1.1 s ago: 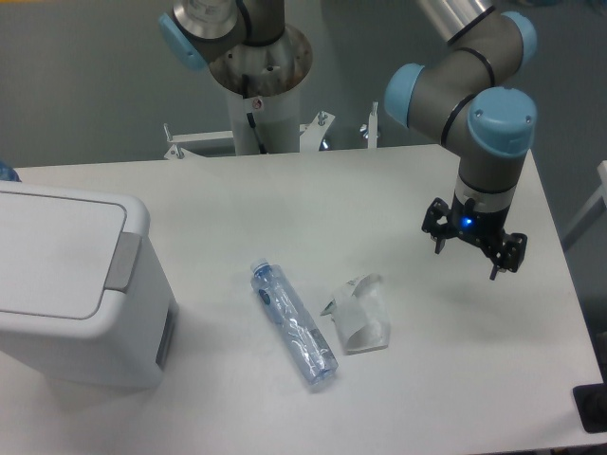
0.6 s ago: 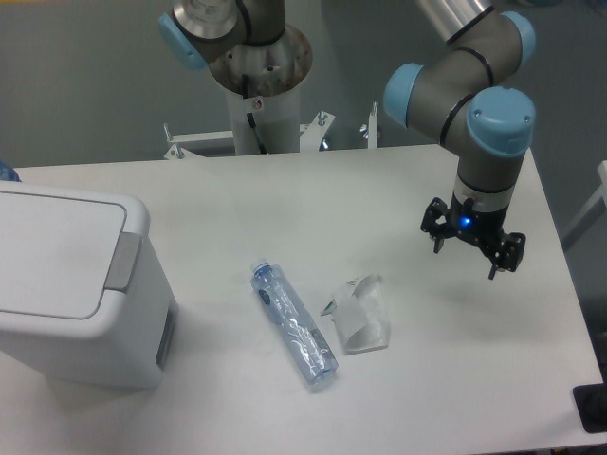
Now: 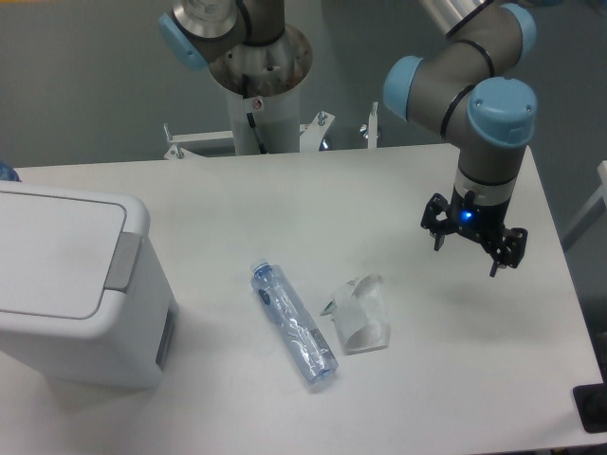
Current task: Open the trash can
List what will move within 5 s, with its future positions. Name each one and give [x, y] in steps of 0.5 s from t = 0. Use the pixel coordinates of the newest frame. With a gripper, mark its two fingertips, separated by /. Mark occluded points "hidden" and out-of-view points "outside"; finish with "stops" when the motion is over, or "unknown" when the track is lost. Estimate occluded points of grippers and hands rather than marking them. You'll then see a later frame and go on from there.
gripper: [493, 271]/[442, 247] [487, 277]/[430, 260] [479, 284]/[419, 270] [484, 286]/[421, 278] [439, 307]/[370, 302] [378, 290]/[305, 281] [322, 270]/[248, 261] [223, 268]/[151, 251] [207, 282]/[135, 263] [203, 289]/[132, 271] [202, 289]/[131, 271]

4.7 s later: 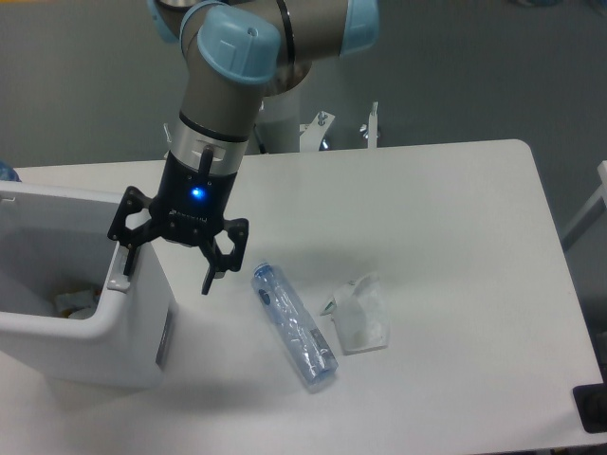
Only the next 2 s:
gripper: [202, 290]/[131, 272] [202, 286]/[129, 268] [290, 293]/[217, 278] [411, 279]/[338, 268] [509, 257]/[446, 245]

